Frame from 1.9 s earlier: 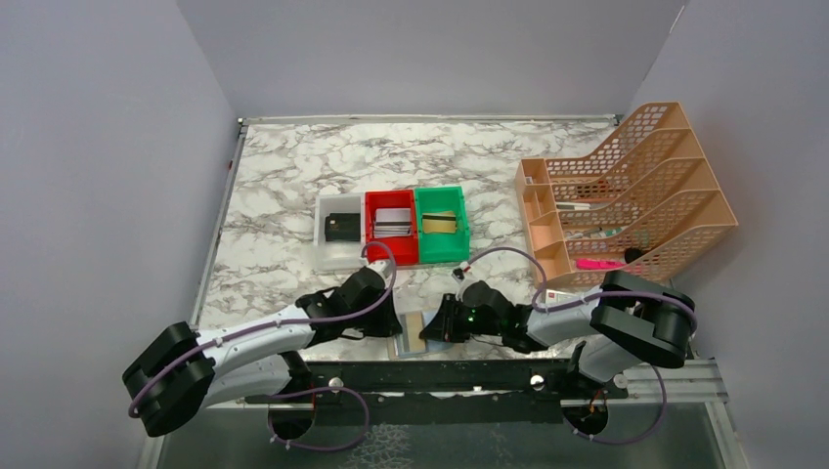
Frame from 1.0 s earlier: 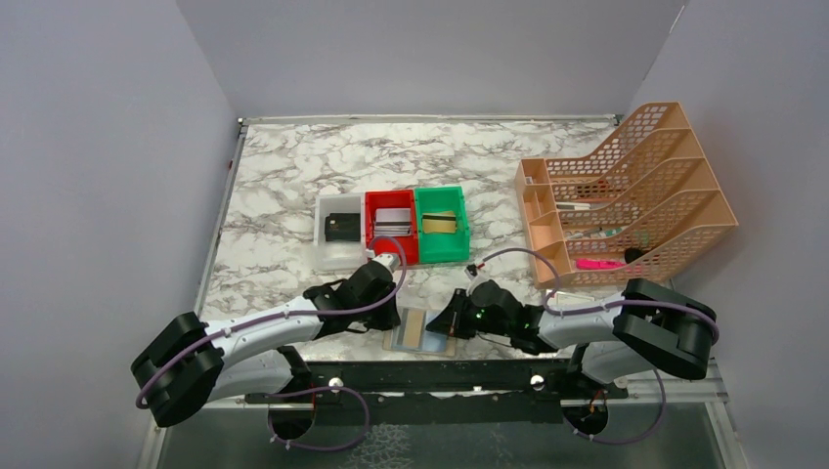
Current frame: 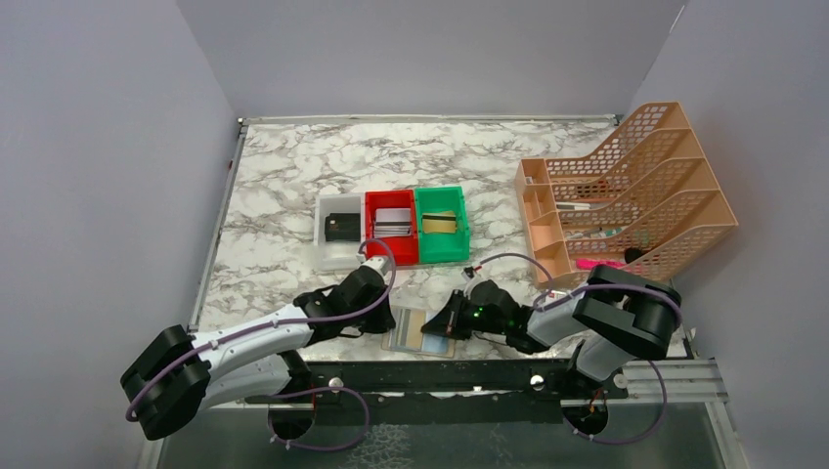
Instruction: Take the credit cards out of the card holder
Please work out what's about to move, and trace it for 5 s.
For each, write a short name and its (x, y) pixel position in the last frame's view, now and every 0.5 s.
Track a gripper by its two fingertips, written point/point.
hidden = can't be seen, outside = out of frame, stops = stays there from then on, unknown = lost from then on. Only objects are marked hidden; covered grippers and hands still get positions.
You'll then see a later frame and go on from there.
robot's left gripper: (392, 322)/(394, 323) (385, 321)/(397, 323) (396, 317)/(408, 319) (402, 322)/(404, 322) (402, 323)/(402, 323) (397, 323)/(397, 323) (396, 310)/(409, 312) stops

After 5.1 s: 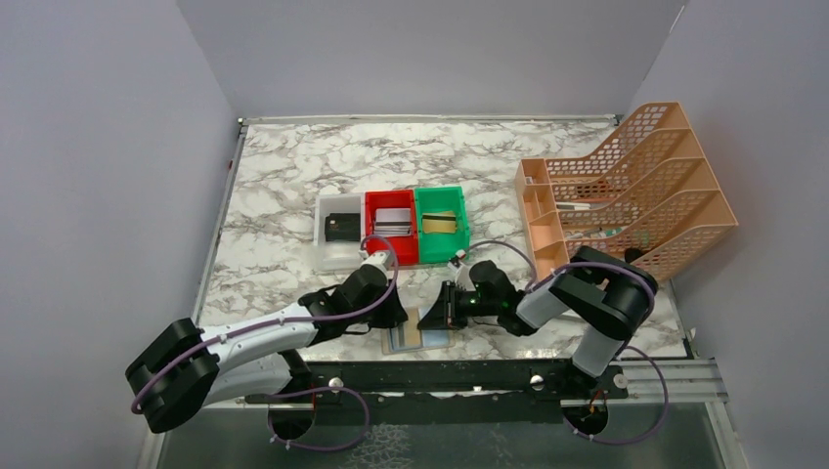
card holder: (417, 329) (417, 329) (417, 329) (420, 328) (426, 326) (434, 322) (443, 320) (450, 319) stops
gold credit card: (411, 328) (411, 328) (411, 329) hidden hidden hidden (438, 319) (444, 317) (444, 317) hidden hidden
robot's left gripper: (399, 316)/(406, 316) (356, 297)/(384, 293) (336, 296)/(363, 285) (336, 295)/(363, 284) (337, 295)/(364, 283) (347, 295)/(373, 286) (362, 294)/(388, 288) (408, 303)/(428, 306) (435, 317)/(450, 321) (449, 320)/(460, 323) (472, 317)/(484, 322)
robot's right gripper: (418, 326)/(420, 326) (410, 311)/(420, 308) (393, 328)/(414, 319) (392, 325)/(414, 317) (404, 323)/(422, 320) (418, 317)/(434, 316) (432, 312)/(445, 313) (440, 309)/(451, 312) (441, 307)/(452, 312) (443, 306)/(456, 311) (469, 285)/(487, 292)

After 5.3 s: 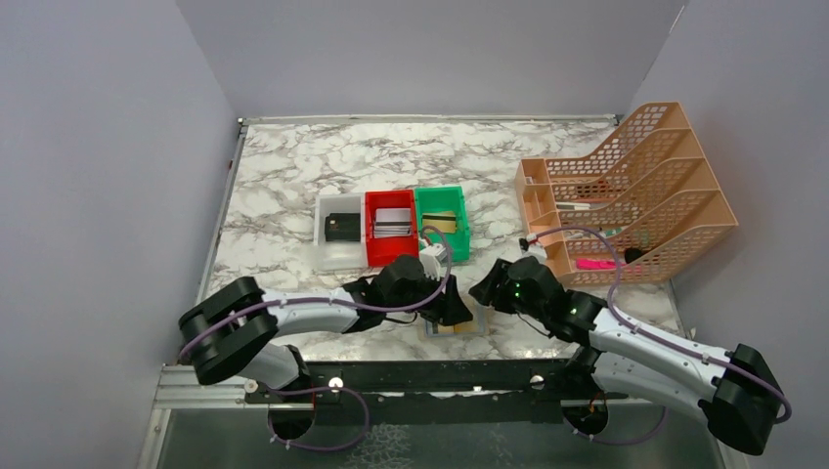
robot's left gripper: (459, 310)/(472, 316) (445, 307)/(463, 313) (452, 307)/(467, 311) (454, 311)/(465, 312) (455, 311)/(458, 311) (456, 311)/(456, 311) (457, 315)/(457, 315) (450, 314)/(450, 314) (445, 313)/(445, 313) stops
robot's right gripper: (471, 290)/(485, 294) (463, 305)/(477, 308) (468, 307)/(477, 309) (469, 307)/(476, 309) (470, 308)/(475, 309) (471, 308)/(476, 310) (466, 311)/(472, 312) (470, 309)/(477, 311) (464, 310)/(471, 311) (453, 311)/(464, 314) (451, 310)/(460, 313)

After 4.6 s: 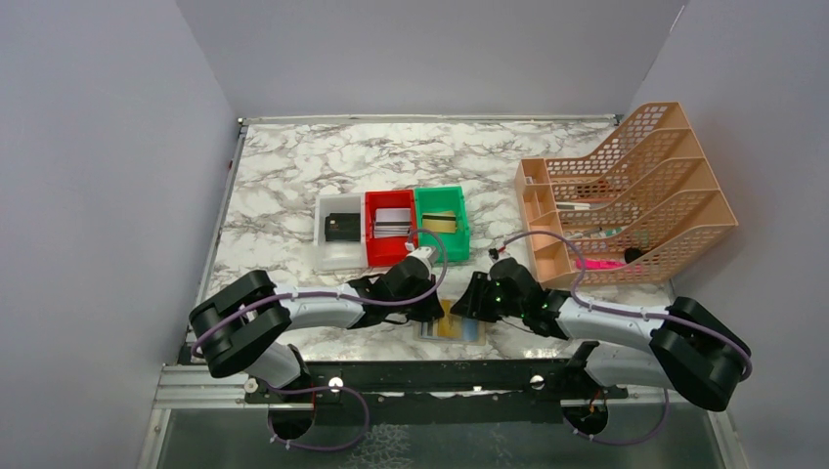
gold credit card: (448, 319) (448, 319) (447, 319) (447, 319) (445, 318) (431, 303) (420, 292) (420, 293) (421, 293) (427, 279) (433, 256)
robot's left gripper: (443, 314)/(444, 314) (442, 313)/(449, 313) (442, 313)/(448, 313) (443, 313)/(445, 313) (442, 312)/(442, 312) (427, 297)/(427, 297) (408, 277)/(408, 277) (411, 286)/(411, 286) (414, 286)/(414, 286) (407, 285)/(417, 287) (357, 253)/(389, 250)
robot's right gripper: (451, 312)/(461, 314) (450, 310)/(460, 313) (451, 310)/(459, 313) (451, 309)/(459, 313) (451, 308)/(460, 312) (453, 307)/(466, 309) (446, 298)/(458, 297) (431, 299)/(439, 298) (424, 300)/(425, 300) (426, 297)/(426, 297) (446, 238)/(446, 238)

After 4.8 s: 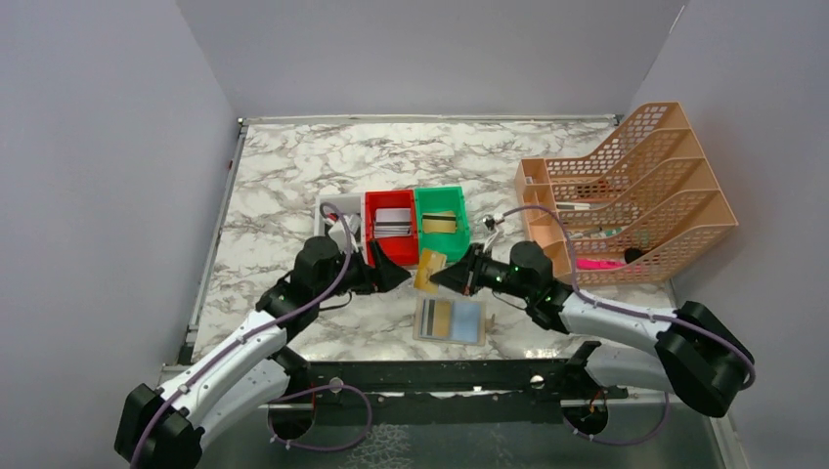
gold credit card: (430, 271) (436, 238) hidden hidden hidden (439, 221) stops
robot's left gripper: (387, 273)/(409, 272) (337, 259)/(373, 256) (330, 258)/(366, 255) (329, 259)/(366, 256) (330, 260)/(366, 257) (332, 261)/(369, 259) (356, 270)/(389, 271) (389, 286)/(412, 288) (419, 313)/(432, 317) (433, 323)/(435, 323) (433, 322)/(435, 322)
robot's right gripper: (432, 276)/(432, 276) (449, 222)/(449, 222) (449, 220)/(449, 220) (446, 218)/(447, 217) (440, 229)/(447, 220) (449, 232)/(461, 225) (449, 309)/(458, 307) (444, 314)/(451, 314) (445, 321)/(450, 322) stops

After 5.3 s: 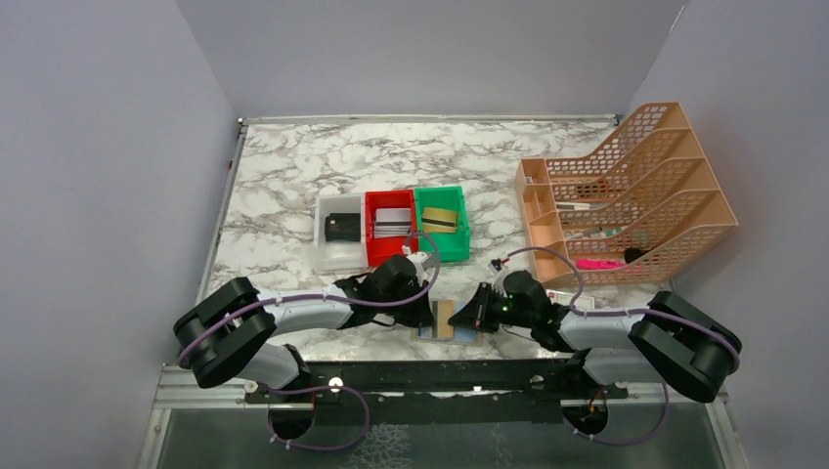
robot's left gripper: (433, 321)/(434, 321) (431, 319)/(432, 319) (427, 312)/(433, 314) (434, 317)/(445, 321) (439, 318)/(446, 320) (438, 318)/(444, 320) (438, 318)/(444, 320) (438, 319)/(442, 320) (421, 314)/(432, 317) (418, 310)/(430, 313) (428, 313)/(438, 316)

